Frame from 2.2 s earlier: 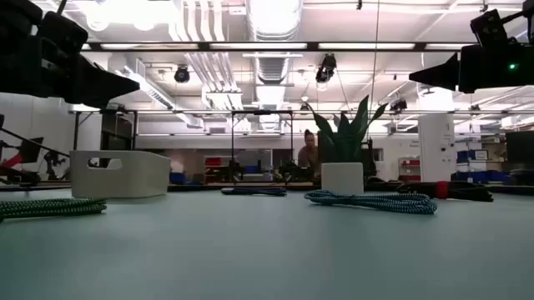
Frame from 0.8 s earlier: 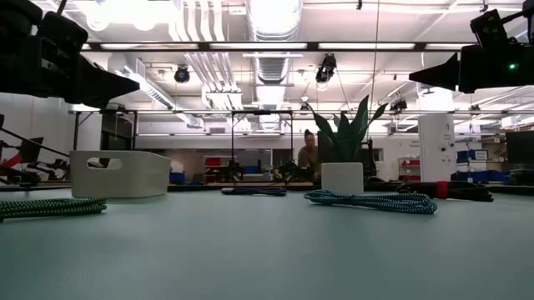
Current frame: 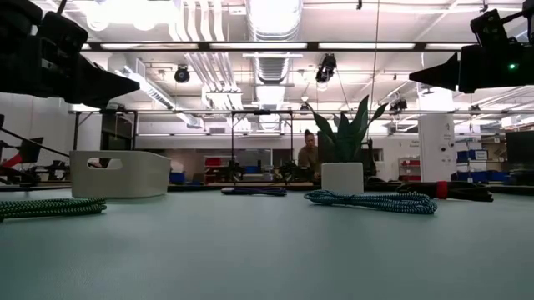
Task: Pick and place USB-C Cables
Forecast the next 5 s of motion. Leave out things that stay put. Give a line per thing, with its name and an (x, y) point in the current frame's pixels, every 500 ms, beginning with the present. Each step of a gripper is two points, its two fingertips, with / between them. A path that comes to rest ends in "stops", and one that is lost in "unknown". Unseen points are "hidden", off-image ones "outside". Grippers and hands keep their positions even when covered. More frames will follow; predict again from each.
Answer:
robot's left gripper: (135, 92)/(135, 92) (135, 92)/(135, 91) (135, 92)/(135, 91) (136, 51)/(136, 50) (135, 44)/(135, 43) (144, 66)/(144, 66) (151, 81)/(151, 80) (149, 66)/(149, 66) (143, 42)/(143, 41) (142, 37)/(142, 36) (131, 25)/(131, 25)
robot's right gripper: (408, 89)/(409, 89) (408, 89)/(409, 89) (408, 89)/(409, 89) (408, 68)/(409, 70) (407, 67)/(408, 69) (390, 44)/(391, 47) (335, 52)/(337, 54) (295, 58)/(297, 58) (259, 63)/(261, 64) (237, 84)/(239, 84) (241, 126)/(243, 126)

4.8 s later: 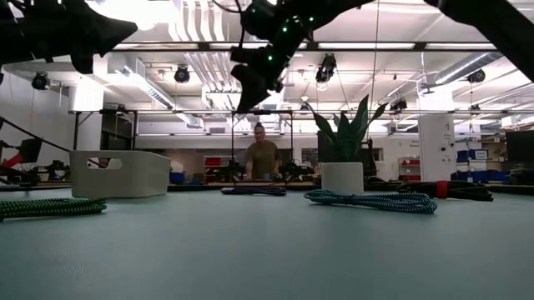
purple coiled cable: (254, 191) (254, 191) (254, 191) (254, 191) (254, 191) (254, 191) (254, 191) (252, 191) (246, 184) (221, 139) (198, 102)
robot's left gripper: (137, 30)/(137, 30) (123, 16)/(123, 16) (122, 15)/(122, 15) (125, 17)/(125, 17) (125, 17)/(125, 17) (122, 14)/(122, 14) stops
robot's right gripper: (240, 114)/(241, 114) (241, 129)/(242, 129) (240, 145)/(247, 143) (245, 156)/(253, 154) (236, 142)/(245, 142) (237, 163)/(243, 161) (259, 194)/(264, 191) (259, 197)/(262, 196) (249, 186)/(250, 186) (221, 136)/(221, 136) (199, 105)/(200, 105)

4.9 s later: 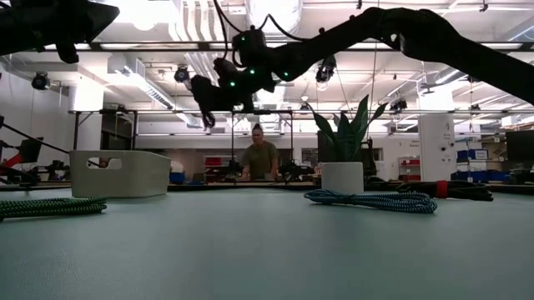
purple coiled cable: (200, 103) (187, 98) (171, 93) (161, 93) (149, 107) (139, 103) (132, 118) (128, 115) (128, 116) (133, 119) (133, 119)
robot's left gripper: (121, 14)/(121, 13) (121, 14)/(121, 13) (121, 13)/(121, 13) (119, 12)/(119, 11) (119, 12)/(119, 11) (119, 12)/(119, 11) outside outside stops
robot's right gripper: (203, 107)/(204, 108) (188, 98)/(189, 98) (172, 95)/(173, 96) (159, 94)/(160, 95) (146, 109)/(148, 110) (143, 110)/(145, 110) (148, 127)/(149, 126) (135, 119)/(135, 117) (140, 116)/(139, 114) (147, 125)/(147, 123) (147, 122)/(147, 120)

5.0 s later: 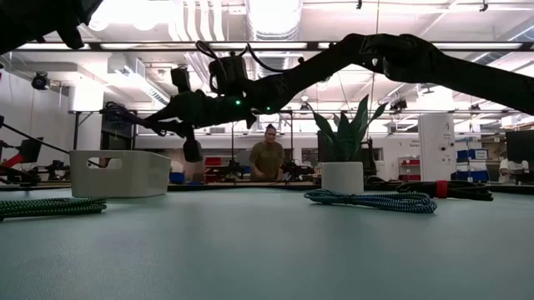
robot's left gripper: outside outside outside outside outside outside (141, 15)/(141, 15) (168, 43)/(168, 43) (174, 73)/(174, 73) (153, 98)/(153, 98) (125, 95)/(125, 95)
robot's right gripper: (147, 122)/(147, 120) (140, 107)/(140, 106) (139, 125)/(140, 125) (140, 128)/(141, 128) (138, 126)/(144, 129) (149, 113)/(153, 114) (183, 99)/(183, 99) (217, 72)/(217, 72) (263, 59)/(263, 59) outside outside

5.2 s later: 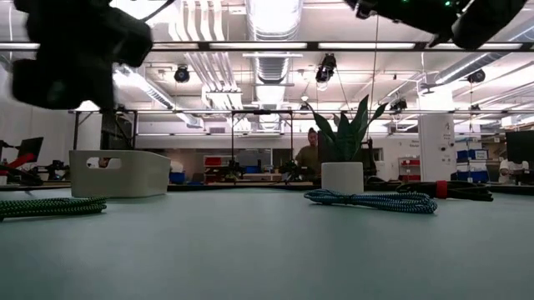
green braided cable: (40, 208) (40, 208) (40, 208) (40, 208) (40, 208) (40, 208) (40, 208) (38, 200) (52, 154) (101, 97) (131, 90)
robot's left gripper: (110, 99)/(110, 99) outside outside outside outside outside outside outside (31, 153)/(32, 152) (125, 94)/(127, 92) (140, 92)/(142, 90)

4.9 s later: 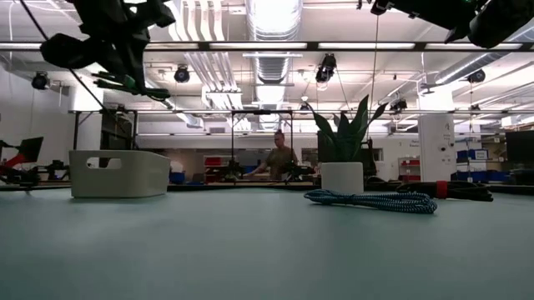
green braided cable: (131, 87) (129, 103) (126, 120) (124, 136) (120, 149) (115, 155) (116, 163) (117, 171) stops
robot's left gripper: (138, 90)/(141, 89) (129, 103)/(131, 102) (126, 118)/(128, 117) (126, 137)/(128, 137) (119, 149)/(121, 149) (105, 155)/(107, 156) (109, 159)/(112, 160) (112, 165)/(115, 165) stops

